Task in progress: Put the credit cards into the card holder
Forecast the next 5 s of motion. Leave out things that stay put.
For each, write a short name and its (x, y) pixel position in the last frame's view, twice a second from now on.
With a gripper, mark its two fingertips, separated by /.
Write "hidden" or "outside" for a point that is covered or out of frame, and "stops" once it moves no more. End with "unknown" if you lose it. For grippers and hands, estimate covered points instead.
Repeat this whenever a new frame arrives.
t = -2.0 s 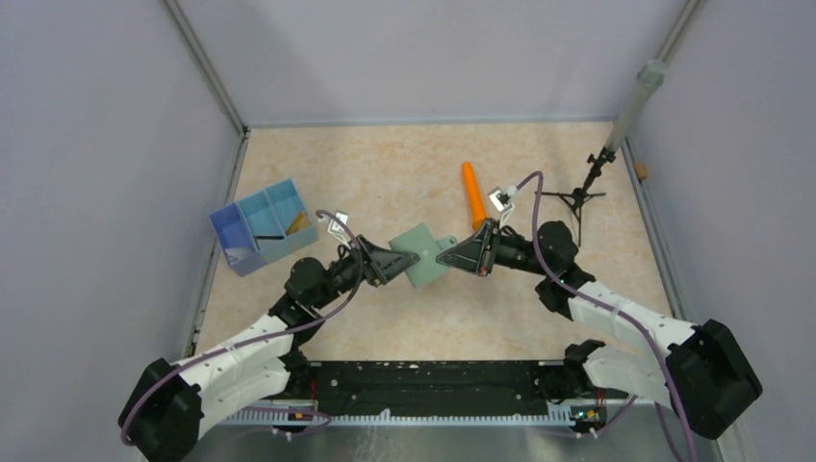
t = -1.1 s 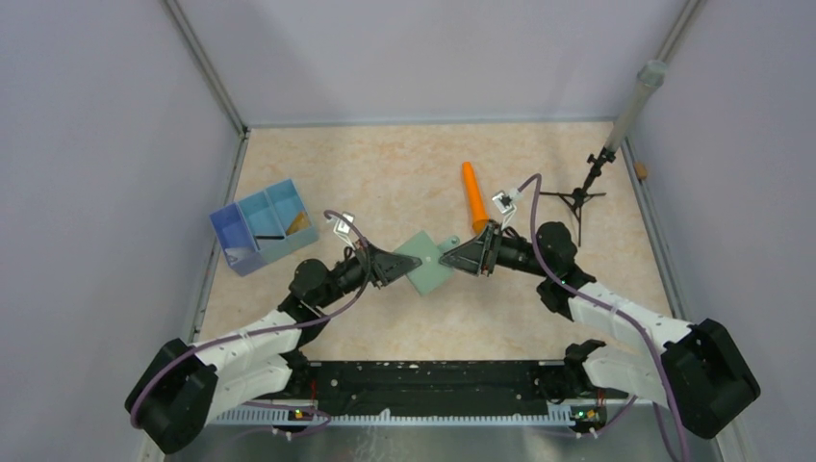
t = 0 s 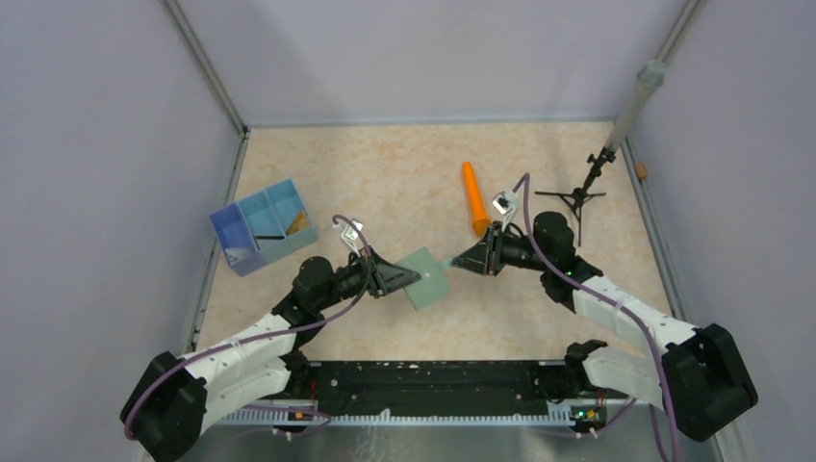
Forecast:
green card holder: (423, 278) (423, 280) (423, 280) (419, 293) stops
robot's left gripper: (418, 275)/(419, 274) (416, 276)/(418, 275) (417, 275)/(419, 274) (414, 291)/(416, 290) stops
robot's right gripper: (452, 260)/(454, 258) (453, 259)/(453, 259) (439, 272)/(439, 272) (432, 289)/(432, 289) (425, 291)/(425, 291) (422, 290)/(422, 290) (424, 290)/(424, 290) (423, 292)/(423, 292) (423, 293)/(423, 293) (417, 298)/(417, 298) (422, 300)/(423, 299)

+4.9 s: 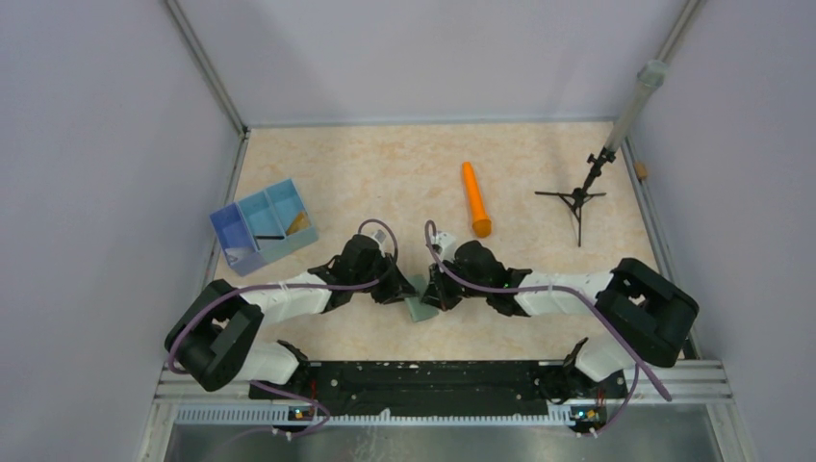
robot's right gripper: (420, 300)/(420, 299) (431, 279)/(441, 273) (433, 286)/(439, 283) (434, 288)/(434, 288) (433, 287)/(436, 286) (434, 285)/(435, 285) (430, 288)/(430, 288) (427, 289)/(427, 289) stops

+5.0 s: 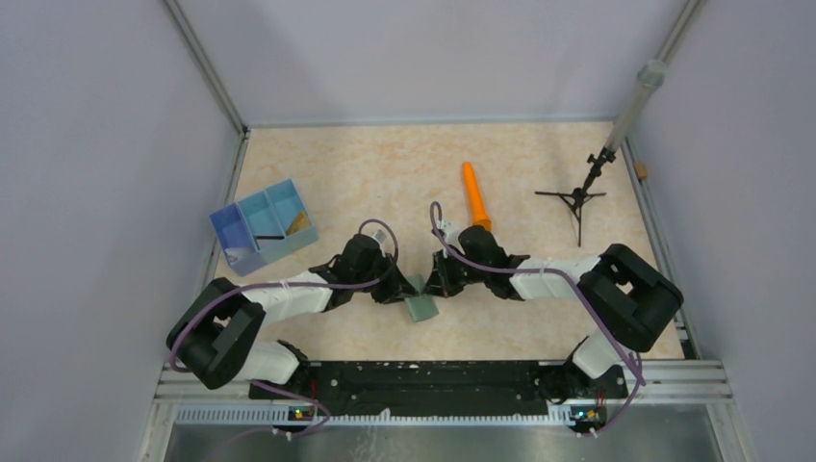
robot's right gripper: (422, 291)/(422, 291) (420, 291)/(421, 291) (420, 292)/(420, 292) (421, 295)/(421, 295) (427, 305)/(427, 304) (428, 302)/(441, 296) (427, 295)/(436, 291) (429, 292)/(436, 289) (427, 285)/(430, 284) (427, 285)/(427, 285) (424, 286)/(424, 286)

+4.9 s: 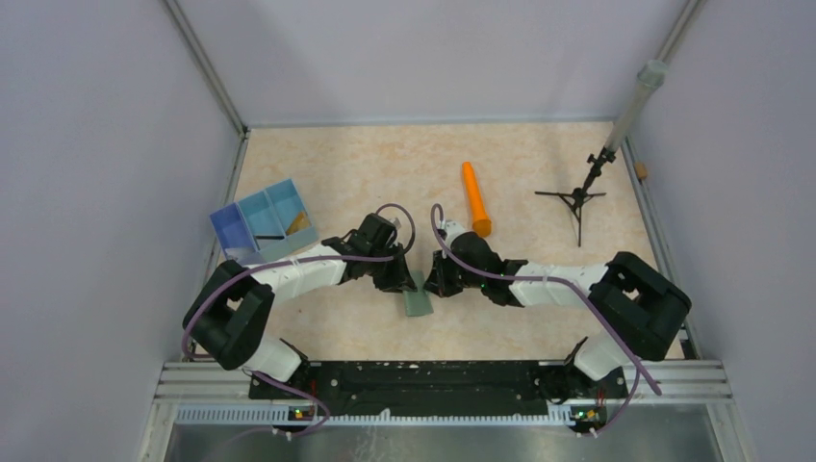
robot's right gripper: (424, 286)/(424, 286) (422, 288)/(422, 288) (421, 289)/(421, 289) (420, 290)/(420, 290) (418, 291)/(418, 290) (416, 291)/(416, 291) (414, 292)/(414, 292) stops

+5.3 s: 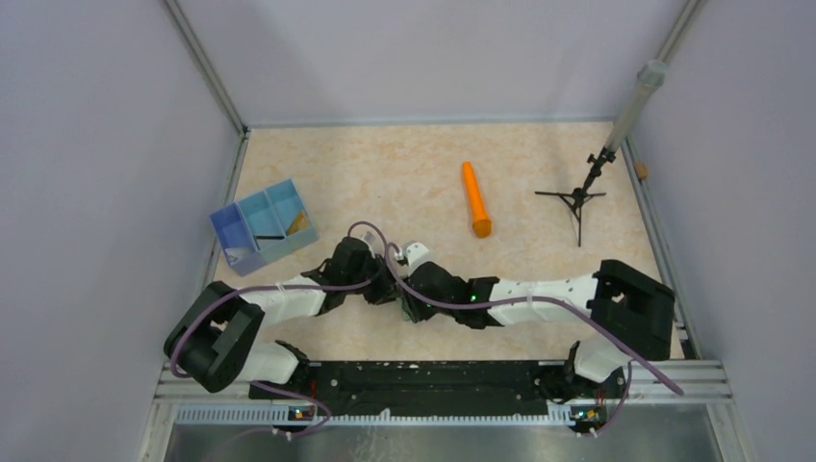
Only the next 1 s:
robot's left gripper: (406, 294)/(409, 292) (381, 288)/(400, 280) (315, 242)/(347, 227)
robot's right gripper: (402, 307)/(411, 301) (426, 289)/(445, 279) (499, 234)/(528, 236)

